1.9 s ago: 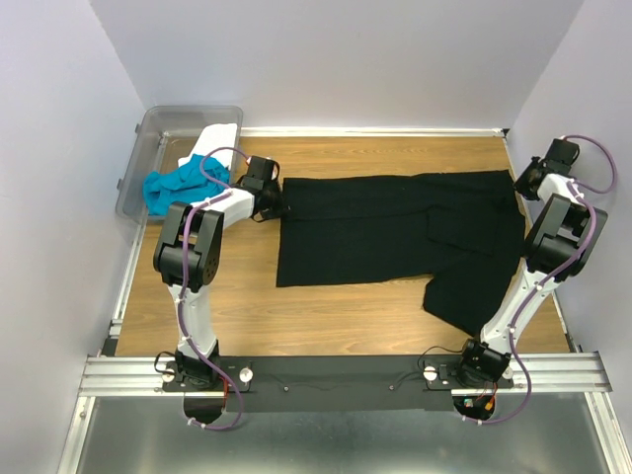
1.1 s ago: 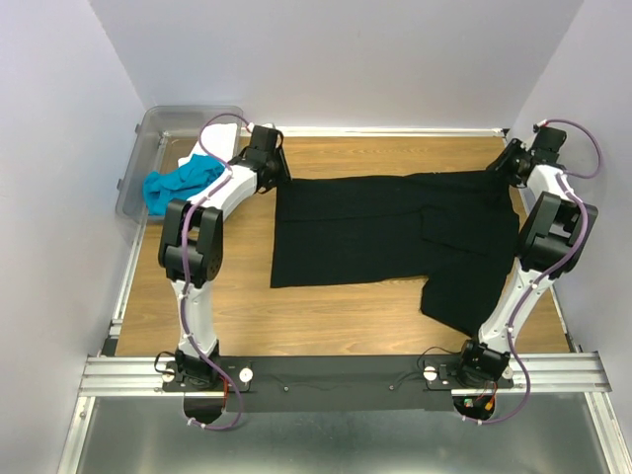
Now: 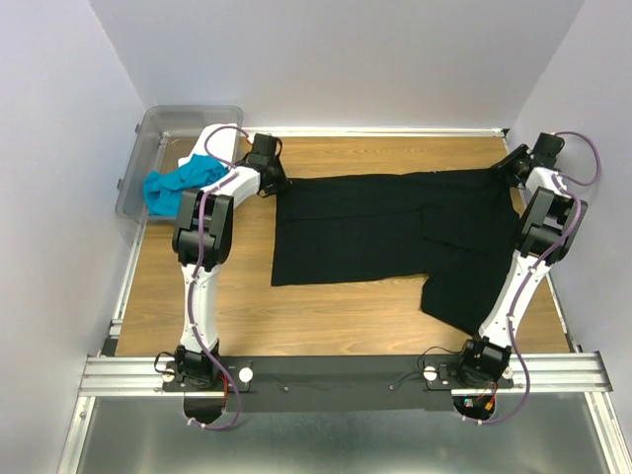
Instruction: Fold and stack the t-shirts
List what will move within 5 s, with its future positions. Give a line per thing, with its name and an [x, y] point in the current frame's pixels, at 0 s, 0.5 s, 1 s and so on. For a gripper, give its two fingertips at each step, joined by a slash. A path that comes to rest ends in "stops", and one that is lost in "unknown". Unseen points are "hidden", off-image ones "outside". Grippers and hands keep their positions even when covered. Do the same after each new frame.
black t-shirt: [411, 234] [408, 237] [402, 238] [402, 238] [402, 238] [402, 238] [402, 238] [400, 237] [399, 237] stops
robot's left gripper: [286, 188]/[288, 187] [281, 190]/[283, 189] [261, 188]/[276, 182] [263, 178]/[277, 173] [269, 179]/[279, 176] [274, 178]/[277, 177] [275, 177]/[275, 177] [275, 173]/[275, 173] [275, 174]/[275, 174] [272, 174]/[272, 174] [268, 173]/[268, 173]

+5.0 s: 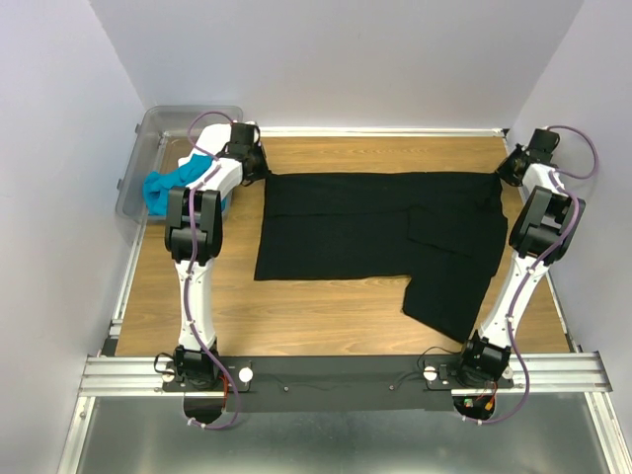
black t-shirt: [395, 234] [396, 230] [396, 230] [396, 230] [396, 227] [396, 212] stops
robot's left gripper: [268, 173]/[268, 173] [267, 173]/[267, 173] [253, 165]/[277, 158] [277, 183]/[302, 179] [285, 197]/[308, 193] [274, 179]/[297, 172] [253, 222]/[280, 216] [259, 255]/[277, 253] [264, 258]/[273, 257] [269, 257]/[269, 257] [268, 257]/[268, 257]
robot's right gripper: [497, 171]/[497, 171] [498, 166]/[498, 166] [494, 168]/[504, 176] [450, 199]/[461, 207] [446, 213]/[457, 222] [444, 190]/[461, 204] [458, 190]/[484, 207] [454, 216]/[480, 233] [460, 221]/[487, 238] [475, 241]/[496, 256] [482, 235]/[498, 249]

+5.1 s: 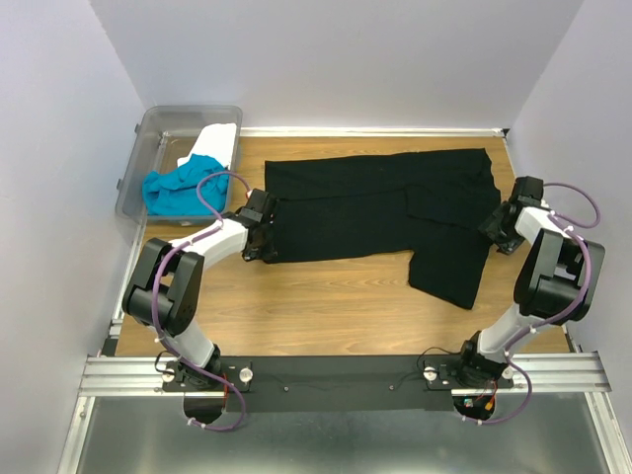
robot's left gripper: [267, 257]/[267, 257] [265, 256]/[265, 256] [252, 256]/[252, 256] [253, 226]/[253, 226] [257, 216]/[257, 216] [260, 211]/[260, 211] [262, 211]/[262, 211] [247, 206]/[277, 201] [242, 218]/[274, 213] [241, 219]/[272, 215] [243, 213]/[273, 209]
robot's right gripper: [482, 235]/[498, 249] [486, 240]/[491, 244] [498, 254]/[498, 254] [500, 227]/[500, 227] [497, 212]/[497, 212] [494, 214]/[494, 214] [492, 216]/[494, 218] [481, 208]/[500, 226] [457, 265]/[478, 280] [465, 266]/[478, 275] [466, 258]/[466, 258]

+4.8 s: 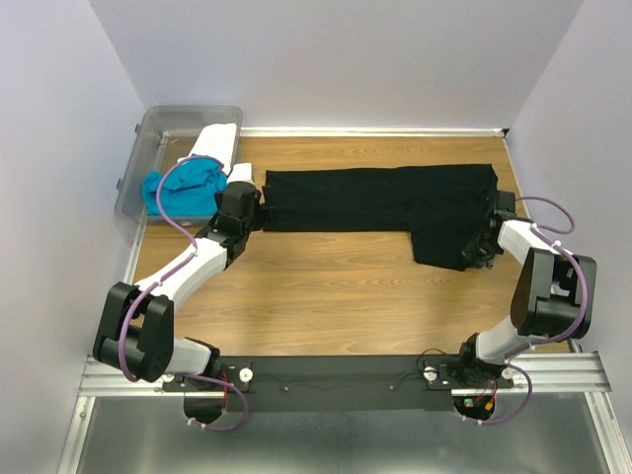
black t-shirt: [395, 204] [388, 200] [386, 199] [386, 199] [385, 200] [383, 201] [379, 206] [375, 216] [371, 223] [367, 227] [363, 232]
robot's left gripper: [242, 214]/[273, 210] [243, 213]/[273, 209] [245, 215]/[275, 211] [251, 224]/[281, 221] [264, 208]/[293, 205] [269, 218]/[296, 216] [257, 233]/[284, 227] [271, 231]/[302, 233] [346, 187]/[371, 205] [324, 232]/[348, 247] [301, 258]/[326, 272]
robot's right gripper: [467, 264]/[468, 265] [468, 206]/[468, 206] [461, 161]/[461, 161] [453, 156]/[458, 160] [477, 178]/[489, 189] [490, 214]/[496, 222] [494, 228]/[498, 236] [480, 209]/[487, 218] [450, 183]/[458, 191] [445, 202]/[453, 211] [442, 240]/[451, 248]

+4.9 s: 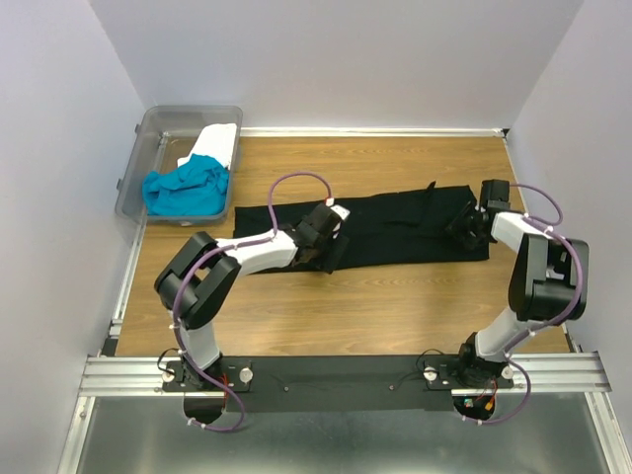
black t-shirt: [363, 231] [360, 238] stops
robot's left gripper: [306, 251]/[331, 265] [319, 230]/[344, 247] [394, 208]/[407, 227] [407, 220]/[416, 238] [406, 226]/[414, 241] [411, 230]/[411, 230] [407, 233]/[407, 233] [405, 228]/[405, 228] [404, 225]/[404, 225] [395, 218]/[395, 218] [388, 218]/[388, 218]
robot's right gripper: [443, 233]/[451, 242] [445, 220]/[454, 228] [443, 208]/[451, 217] [442, 210]/[450, 219] [440, 212]/[449, 221] [440, 212]/[448, 221] [437, 195]/[448, 208] [429, 191]/[440, 204] [428, 195]/[433, 201] [431, 194]/[431, 194] [433, 198]/[433, 198]

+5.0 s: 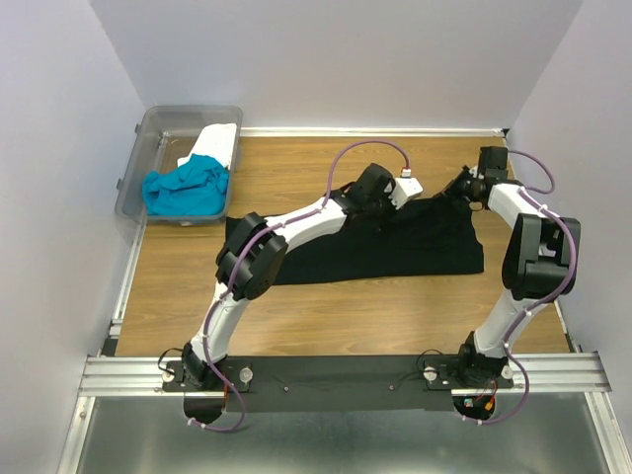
black t-shirt: [357, 242] [357, 243] [357, 244] [357, 244] [357, 244] [364, 229] [371, 213] [372, 214] [390, 237] [402, 252] [403, 253]
robot's left gripper: [388, 218]/[388, 218] [384, 220]/[384, 220] [378, 231]/[378, 231] [369, 224]/[382, 240] [328, 219]/[345, 227] [297, 229]/[316, 234] [289, 223]/[309, 228] [288, 230]/[307, 234] [332, 277]/[349, 283] [357, 300]/[376, 310] [321, 269]/[343, 275]
robot's right gripper: [433, 198]/[433, 198] [433, 203]/[433, 203] [431, 230]/[431, 230] [432, 230]/[439, 237] [423, 223]/[429, 230] [421, 201]/[429, 207] [412, 168]/[429, 176] [383, 191]/[397, 201] [412, 189]/[425, 200] [413, 177]/[426, 188] [419, 170]/[432, 179]

